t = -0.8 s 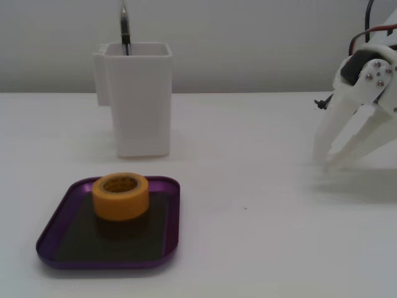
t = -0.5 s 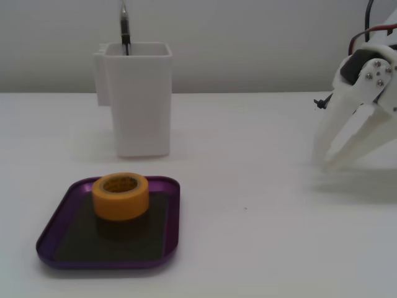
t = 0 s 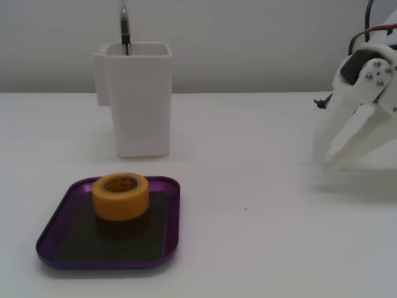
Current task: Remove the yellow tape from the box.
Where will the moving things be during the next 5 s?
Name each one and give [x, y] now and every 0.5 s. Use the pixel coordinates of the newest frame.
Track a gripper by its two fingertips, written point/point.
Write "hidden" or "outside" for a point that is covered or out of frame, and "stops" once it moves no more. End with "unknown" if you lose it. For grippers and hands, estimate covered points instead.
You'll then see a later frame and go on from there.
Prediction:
yellow tape roll: [120, 196] [120, 196] [120, 196] [120, 196] [120, 196] [120, 197] [131, 181] [157, 136] [182, 91] [228, 146] [245, 186]
white gripper: [316, 164]/[323, 171] [306, 119]/[311, 128] [253, 117]/[280, 123] [200, 123]/[245, 127] [149, 159]/[198, 161] [119, 190]/[169, 191] [130, 186]/[176, 188] [160, 140]/[195, 146] [189, 95]/[214, 103] [235, 151]/[256, 157] [248, 166]/[276, 170]

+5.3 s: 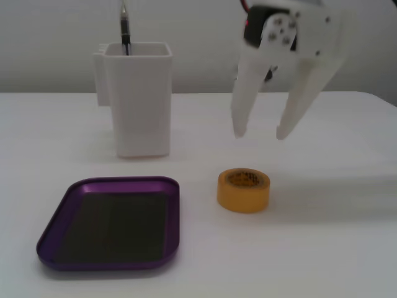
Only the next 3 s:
white gripper: [239, 136]/[280, 138] [295, 85]/[328, 103] [306, 125]/[340, 144] [314, 166]/[341, 181] [332, 173]/[341, 181] stops

